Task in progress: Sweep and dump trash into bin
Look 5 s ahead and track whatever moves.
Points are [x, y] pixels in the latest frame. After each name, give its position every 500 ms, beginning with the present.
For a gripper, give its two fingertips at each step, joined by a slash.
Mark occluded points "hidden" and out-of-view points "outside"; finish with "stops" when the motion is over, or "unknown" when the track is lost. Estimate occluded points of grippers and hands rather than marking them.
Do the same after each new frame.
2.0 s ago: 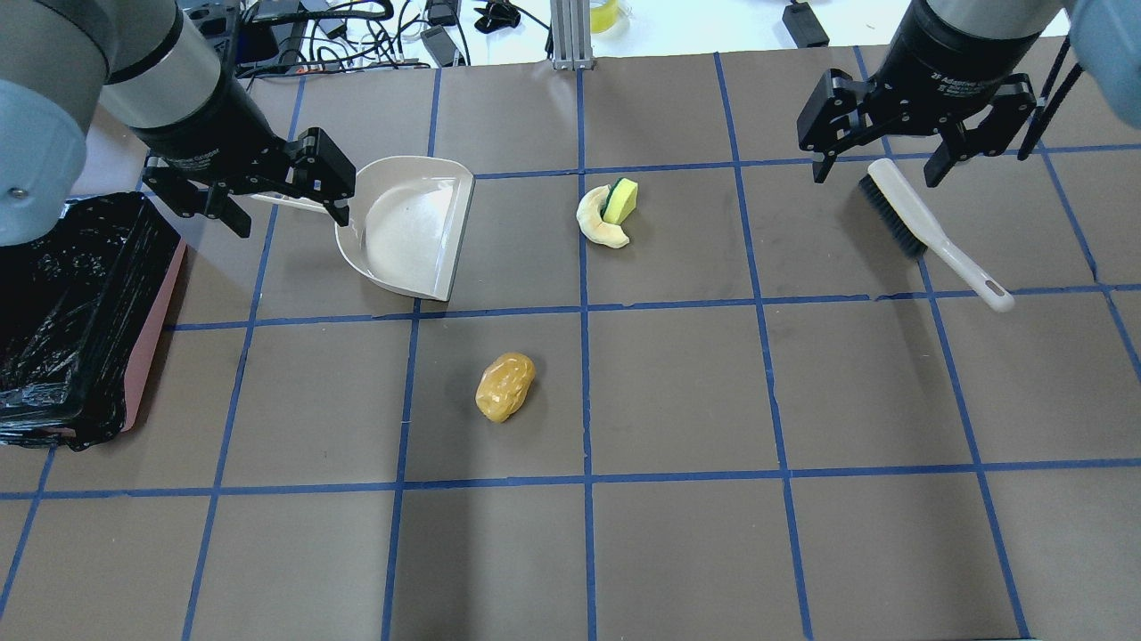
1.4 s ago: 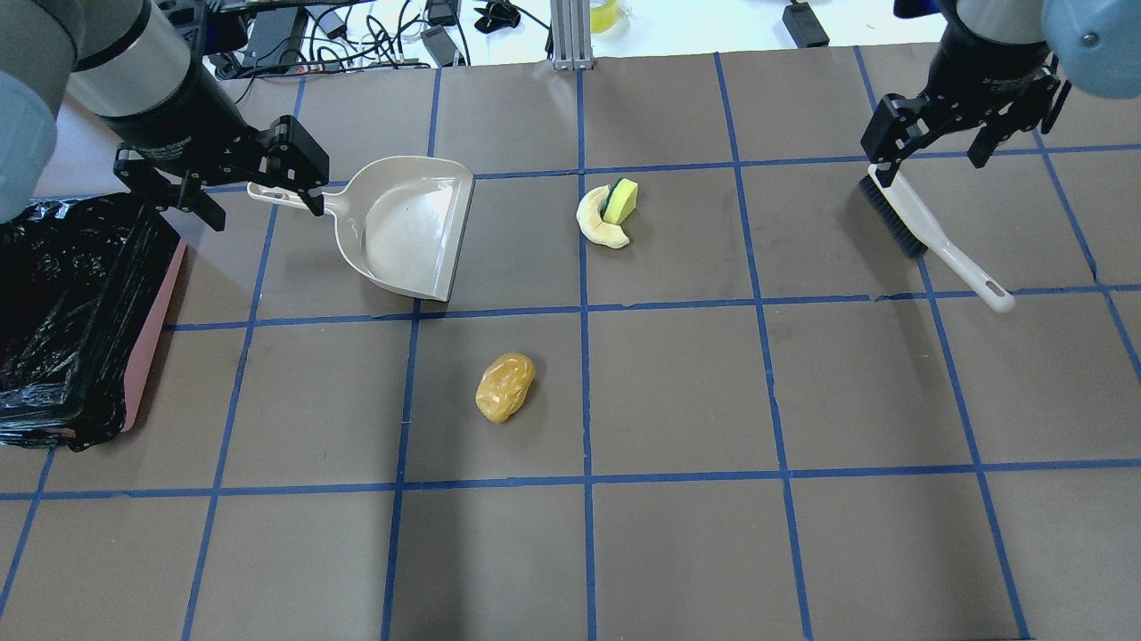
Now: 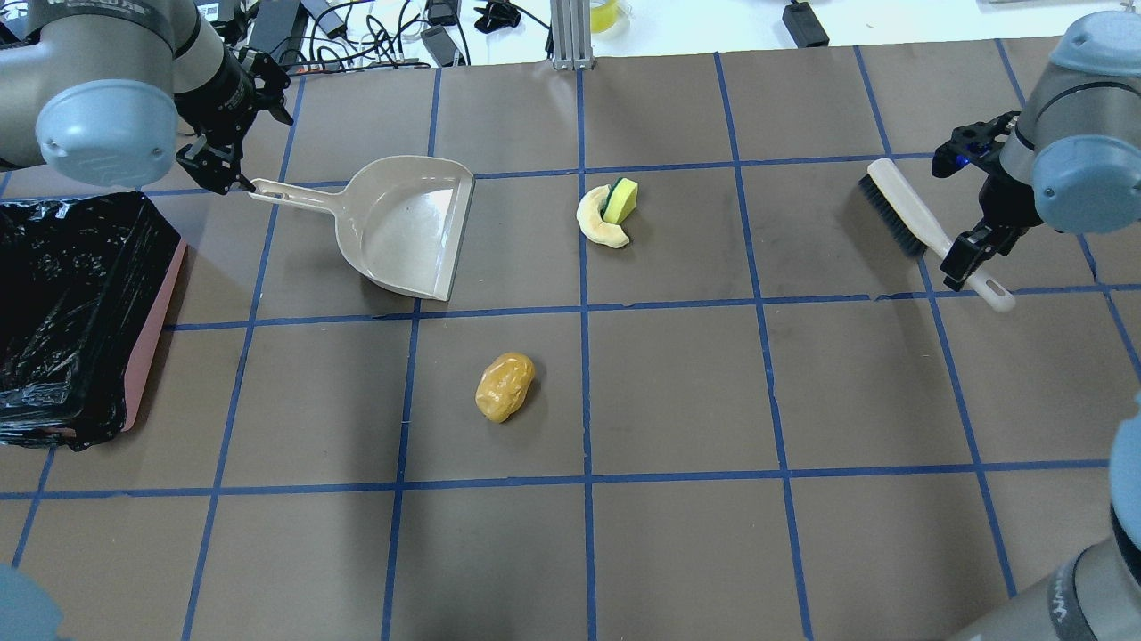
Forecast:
beige dustpan: [385, 224] [385, 224] [385, 224] [385, 224] [385, 224] [383, 223] [375, 218] [399, 201] [424, 188] [448, 197] [457, 210]
white hand brush with black bristles: [929, 228] [929, 228] [929, 228] [926, 230] [920, 232] [921, 219] [878, 206] [789, 221] [702, 237] [643, 243] [588, 234]
pale curved banana-shaped piece: [597, 219] [597, 219] [597, 219] [597, 219] [597, 219] [597, 219] [597, 219] [597, 219] [597, 219] [591, 217] [562, 209]
robot's left gripper: [250, 188]/[285, 127] [271, 171]/[290, 113] [283, 200]/[301, 149] [286, 214]/[304, 166] [289, 226]/[307, 180] [296, 225]/[309, 193] [285, 204]/[292, 186] [297, 184]/[302, 165] [343, 186]/[345, 167] [366, 200]/[367, 182] [375, 201]/[379, 184]
robot's right gripper: [953, 285]/[999, 252] [963, 293]/[1004, 264] [966, 298]/[1001, 273] [971, 296]/[992, 281] [976, 292]/[990, 282] [979, 282]/[997, 274] [907, 270]/[928, 265] [799, 279]/[822, 277] [691, 304]/[712, 306] [630, 312]/[649, 315] [570, 300]/[589, 304]

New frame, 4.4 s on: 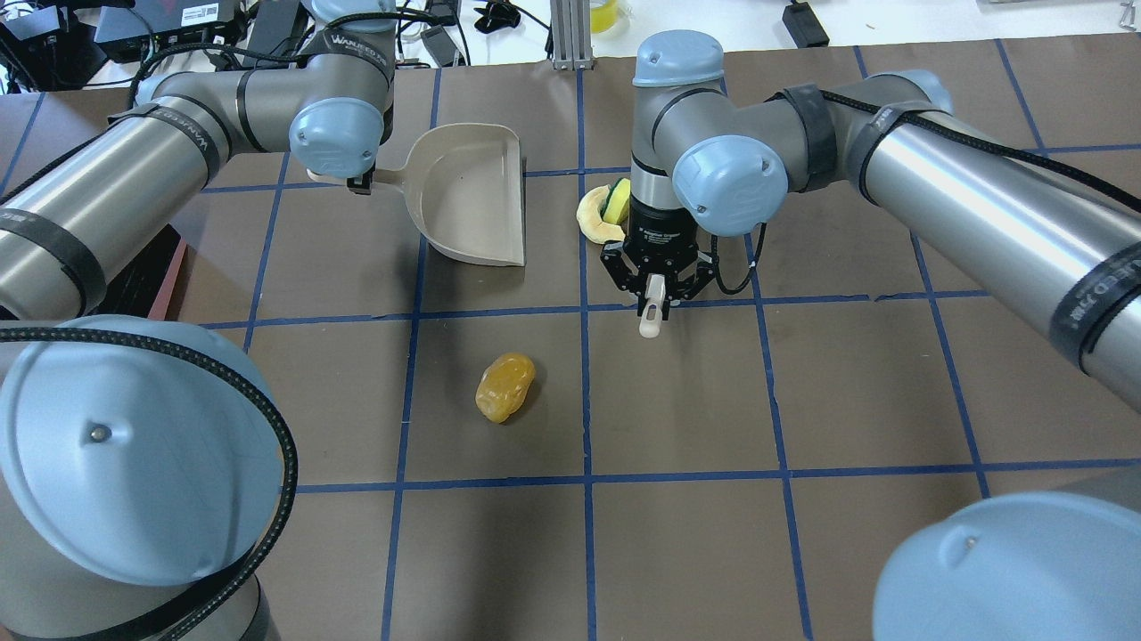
beige dustpan: [446, 192] [455, 208] [461, 210] [464, 210] [468, 209] [463, 210] [425, 220] [388, 249] [377, 332] [376, 373] [378, 373]
white hand brush with black bristles: [658, 246] [602, 235] [548, 236] [540, 231] [547, 223] [576, 212] [687, 185] [797, 164] [864, 175] [894, 219] [821, 280]
pale curved banana-shaped piece: [597, 219] [575, 211] [510, 206] [486, 206] [477, 207] [462, 211] [422, 221] [385, 251] [374, 331] [374, 367] [376, 367]
yellow-green sponge: [619, 199] hidden [510, 182] [506, 182] [501, 183] [488, 185] [446, 194] [407, 221] [398, 300] [396, 338] [397, 339]
robot's left gripper: [362, 194]/[364, 175] [373, 202]/[376, 185] [378, 201]/[382, 184] [380, 201]/[383, 184] [385, 202]/[389, 185] [392, 199]/[396, 181] [380, 202]/[384, 184] [292, 242]/[300, 224] [281, 326]/[290, 307] [281, 372]/[290, 350] [288, 371]/[293, 349]
robot's right gripper: [645, 313]/[664, 316] [589, 303]/[608, 307] [522, 303]/[541, 307] [501, 308]/[520, 310] [508, 300]/[527, 301] [571, 276]/[591, 276] [681, 247]/[702, 246] [806, 232]/[831, 231] [876, 255]/[905, 254] [924, 283]/[951, 283] [864, 405]/[890, 407]

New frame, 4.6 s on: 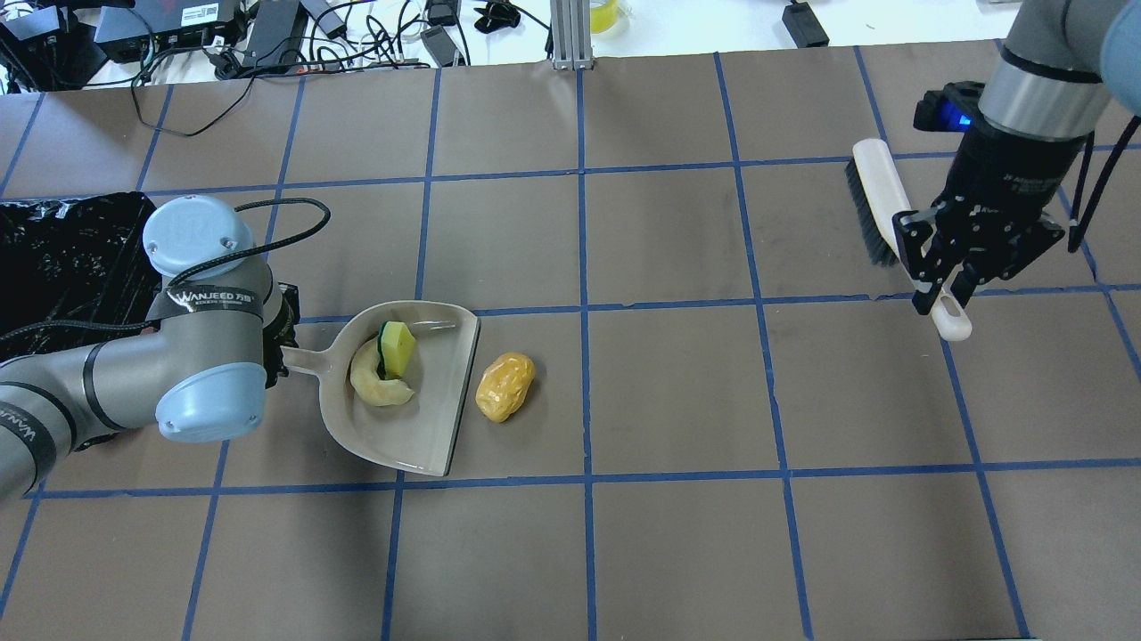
beige dustpan: [376, 383] [379, 369] [382, 356] [384, 349] [385, 351] [387, 351] [388, 351] [396, 342] [405, 332] [414, 322] [387, 262]
white hand brush with black bristles: [902, 233] [788, 299] [674, 365] [582, 403] [516, 408] [458, 385] [452, 375] [508, 339] [578, 296] [648, 253] [770, 210]
pale curved banana-shaped piece: [374, 376] [377, 364] [380, 352] [382, 346] [382, 347] [380, 349] [380, 350] [387, 344] [396, 335] [406, 327] [381, 270]
yellow-green sponge: [396, 347] [398, 335] [400, 323] [401, 317] [401, 318] [403, 319] [406, 320] [414, 312] [424, 302] [434, 291] [407, 229]
orange-yellow potato-like lump: [505, 386] [505, 386] [505, 386] [498, 384] [483, 379] [430, 363] [425, 360] [434, 353] [446, 345] [458, 337] [435, 273]
robot's left gripper: [283, 374]/[291, 353] [287, 368]/[291, 345] [288, 355]/[293, 332] [289, 347]/[295, 325] [290, 348]/[296, 326] [292, 350]/[298, 328] [295, 350]/[301, 327] [317, 341]/[322, 319] [321, 345]/[327, 323] [324, 336]/[331, 315] [296, 273]/[302, 252]
robot's right gripper: [919, 312]/[946, 312] [816, 427]/[842, 430] [654, 470]/[678, 474] [539, 494]/[562, 500] [478, 497]/[500, 503] [417, 463]/[438, 470] [405, 453]/[426, 460] [446, 455]/[467, 460] [491, 421]/[513, 425] [607, 340]/[631, 342] [769, 277]/[792, 278]

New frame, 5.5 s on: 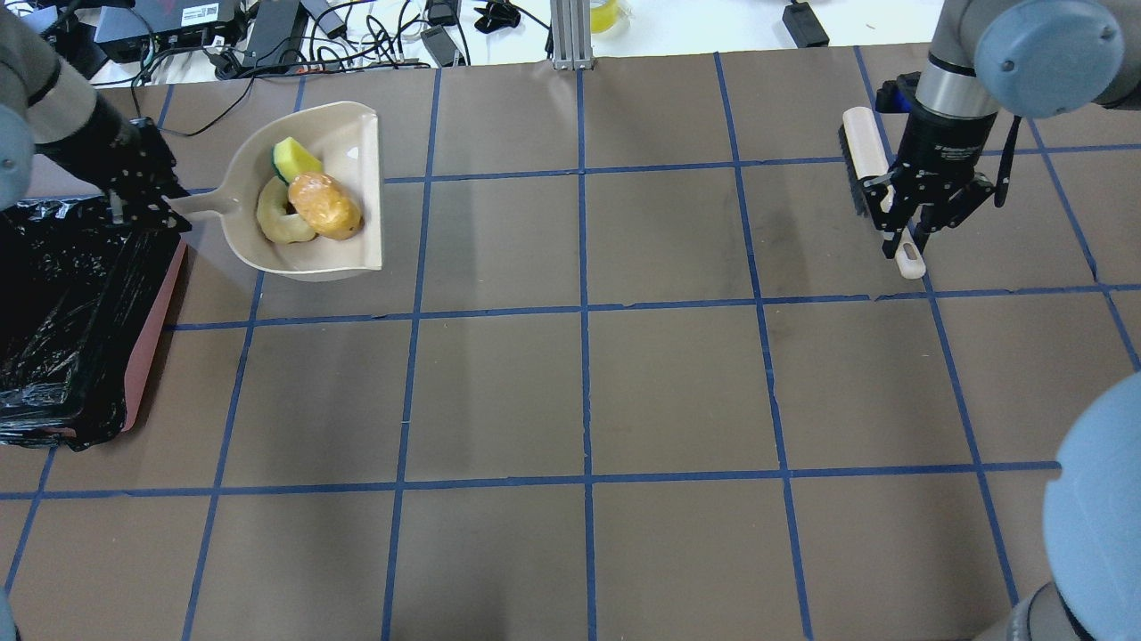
beige dustpan: [280, 194] [123, 208] [43, 264] [12, 277] [9, 242] [12, 192] [17, 158] [22, 148] [25, 136] [81, 119] [192, 132]
white hand brush with black bristles: [877, 189] [909, 198] [914, 213] stops
pale curved banana-shaped piece: [278, 214] [125, 233] hidden hidden hidden hidden hidden [50, 342] stops
yellow-green sponge: [296, 162] [147, 175] [44, 230] [5, 255] hidden hidden [11, 231] [63, 274] [84, 290] stops
orange-yellow potato-like lump: [325, 205] [163, 227] [44, 285] [4, 306] hidden hidden [61, 299] [81, 309] stops
robot's left gripper: [185, 231]/[187, 209] [19, 242]/[24, 219] outside outside outside outside outside outside outside outside [90, 57]/[108, 38]
robot's right gripper: [889, 254]/[911, 254] [933, 259]/[954, 258] [933, 278]/[952, 276] [930, 281]/[950, 280] [928, 280]/[948, 280] [921, 266]/[958, 265] [919, 246]/[978, 243] [962, 149]/[1044, 142] [989, 73]/[1091, 61] [865, 100]/[970, 97] [804, 147]/[906, 146]

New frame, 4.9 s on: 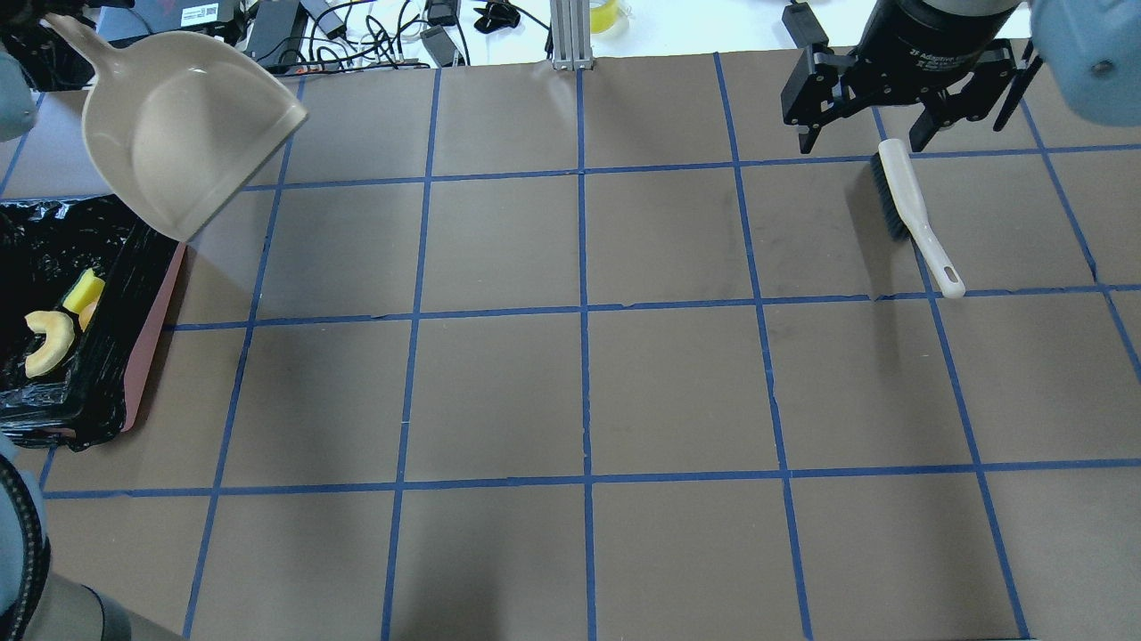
beige dustpan: [178, 128] [269, 154] [340, 187] [369, 199] [380, 200] [385, 208] [386, 217] [387, 225] stops
robot's left gripper: [69, 45]/[88, 26] [180, 121]/[191, 99] [249, 176]/[256, 156] [285, 192]/[291, 174] [298, 199]/[301, 181] [301, 207]/[305, 189] [302, 213]/[306, 196] [304, 226]/[309, 209] [301, 226]/[306, 208] [297, 227]/[305, 198] [288, 212]/[299, 177]

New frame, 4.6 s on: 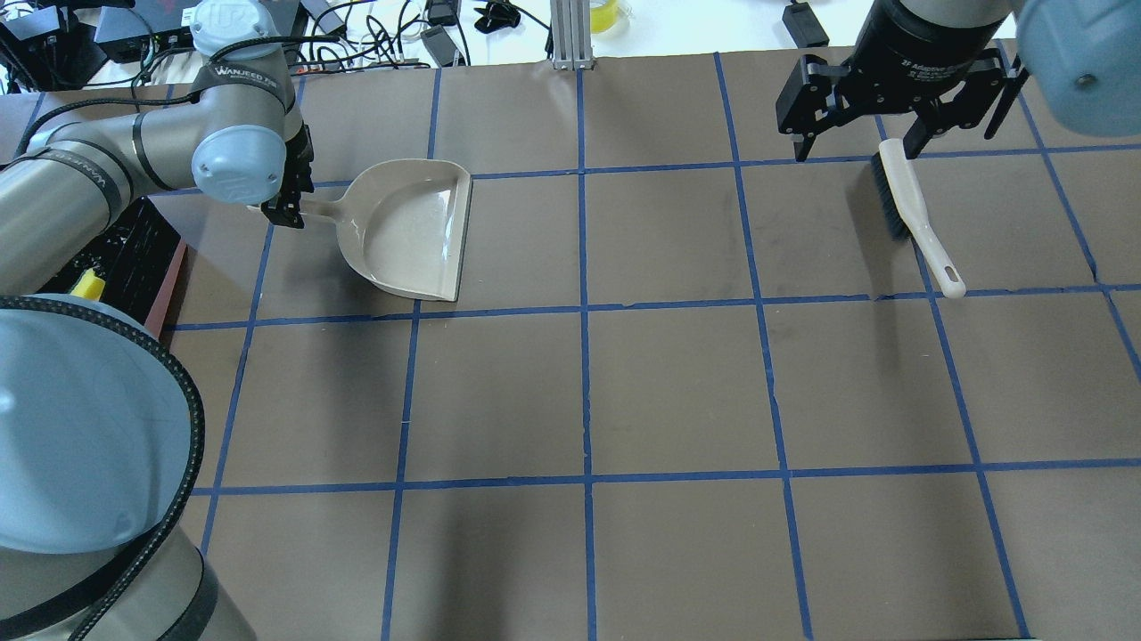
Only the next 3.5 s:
robot's left gripper: [297, 226]/[305, 196] [279, 198]/[296, 164] [220, 129]/[268, 102] [245, 126]/[322, 101] [298, 165]/[380, 151] [257, 199]/[344, 208] [260, 222]/[346, 230] [260, 230]/[348, 230]

